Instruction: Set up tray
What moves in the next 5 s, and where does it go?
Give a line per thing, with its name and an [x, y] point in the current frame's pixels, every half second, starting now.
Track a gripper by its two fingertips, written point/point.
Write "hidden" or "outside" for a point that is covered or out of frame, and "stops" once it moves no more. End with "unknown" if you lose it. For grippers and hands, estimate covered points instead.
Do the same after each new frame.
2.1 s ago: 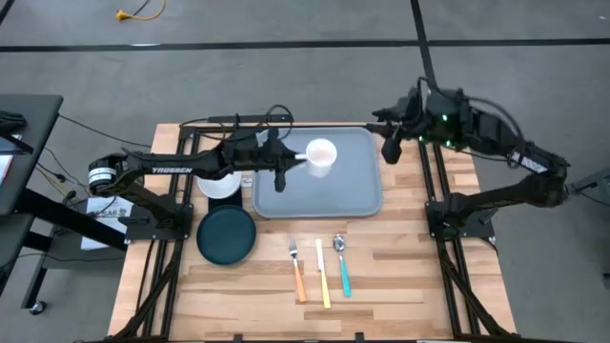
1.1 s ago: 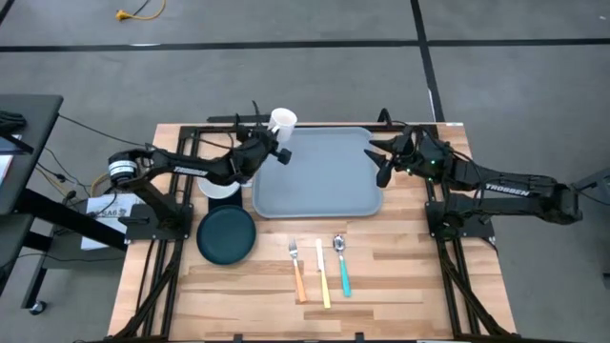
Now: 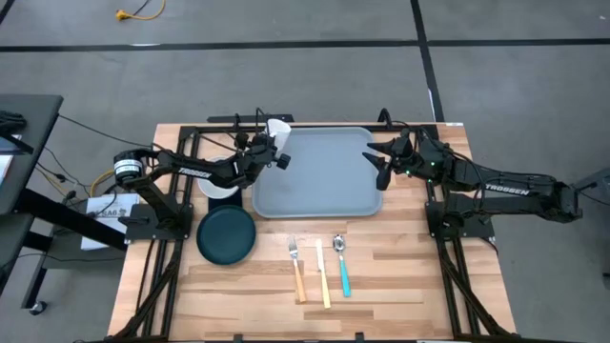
robot's left gripper: [272, 135]/[274, 136] [277, 139]/[278, 140] [275, 140]/[277, 141] [274, 141]/[276, 142] [272, 143]/[275, 144] [273, 143]/[275, 145] [273, 143]/[275, 145] [269, 141]/[279, 147] [270, 147]/[281, 154] [284, 181]/[293, 194] [266, 242]/[266, 257]
robot's right gripper: [362, 152]/[367, 145] [362, 154]/[366, 146] [361, 155]/[365, 148] [361, 155]/[365, 147] [361, 155]/[365, 147] [361, 155]/[365, 147] [361, 155]/[365, 147] [361, 155]/[365, 147] [361, 155]/[365, 147] [360, 163]/[363, 155] [361, 168]/[364, 160]

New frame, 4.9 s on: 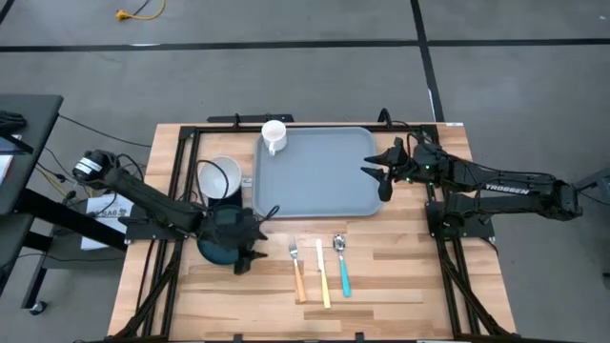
dark teal plate: [226, 234] [226, 234] [226, 234] [226, 234] [227, 234] [228, 234] [228, 234] [231, 239] [246, 247] [254, 256] [256, 259]
robot's left gripper: [268, 240]/[268, 255] [251, 247]/[256, 260] [241, 253]/[246, 266] [234, 253]/[237, 267] [230, 254]/[233, 268] [235, 255]/[238, 270] [236, 260]/[238, 267] [237, 269]/[237, 269] [244, 278]/[244, 279] [259, 273]/[259, 275] [262, 270]/[262, 271]
robot's right gripper: [361, 167]/[364, 160] [360, 175]/[362, 167] [358, 180]/[360, 172] stops

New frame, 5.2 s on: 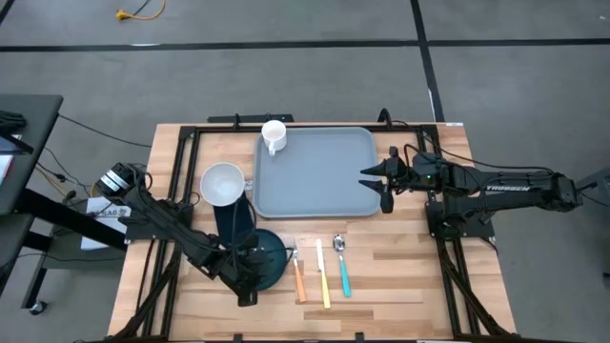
dark teal plate: [256, 259] [256, 259] [257, 259] [256, 255] [255, 254] [258, 253] [260, 255] [262, 253] [272, 233] [292, 206] [295, 190]
robot's left gripper: [267, 274]/[267, 276] [269, 270]/[269, 284] [267, 280]/[266, 296] [259, 271]/[259, 287] [255, 274]/[255, 286] [260, 282]/[259, 287] [254, 281]/[254, 282] [256, 284]/[256, 284] [260, 262]/[260, 262] [278, 230]/[278, 230] [287, 209]/[287, 209]

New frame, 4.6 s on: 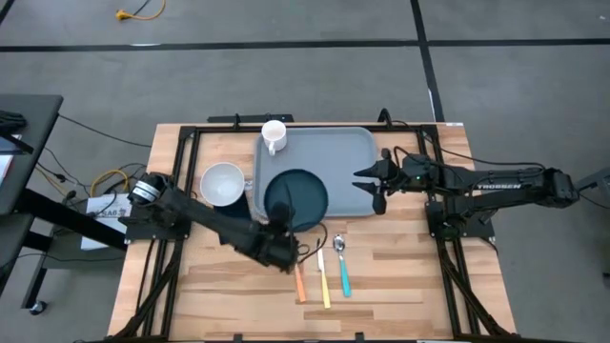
dark teal plate: [295, 200] [295, 188] [294, 180] [291, 180] stops
robot's left gripper: [283, 227]/[283, 227] [288, 207]/[288, 207] [282, 201]/[282, 201] [281, 203]/[281, 204] [281, 197]/[279, 205] [268, 204]/[266, 216] [242, 201]/[245, 213] [229, 202]/[233, 212] stops

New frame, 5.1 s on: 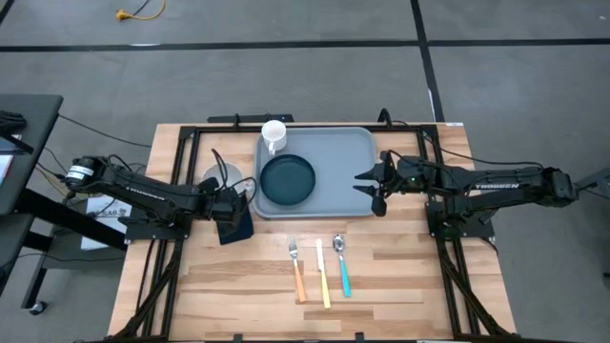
white bowl: [222, 184] [222, 184] [223, 185] [227, 184] [244, 176] [259, 172] [270, 173] [280, 174] [287, 174] stops
robot's left gripper: [227, 201]/[232, 211] [228, 203]/[232, 212] [230, 207]/[230, 208] [236, 204]/[236, 204] [251, 196]/[251, 196] [279, 197]/[279, 197] [288, 191]/[288, 191] [286, 193]/[286, 193] stops

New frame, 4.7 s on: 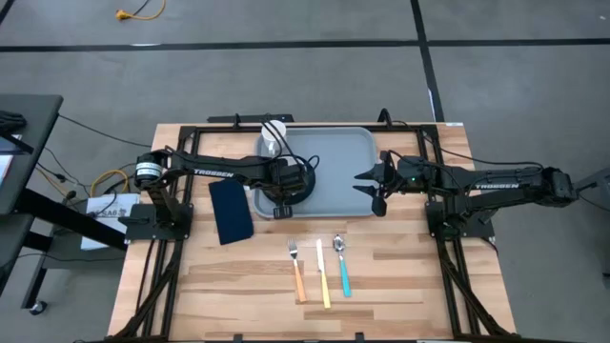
robot's left gripper: [288, 194]/[289, 195] [288, 193]/[289, 196] [288, 190]/[289, 198] [282, 187]/[284, 197] [280, 192]/[285, 204] [279, 223]/[283, 234] [251, 232]/[255, 243] [229, 230]/[233, 241] stops
robot's right gripper: [353, 186]/[354, 178] [353, 186]/[354, 178] [353, 186]/[354, 178] [353, 186]/[354, 178] [354, 188]/[356, 180] [353, 198]/[354, 189] stops

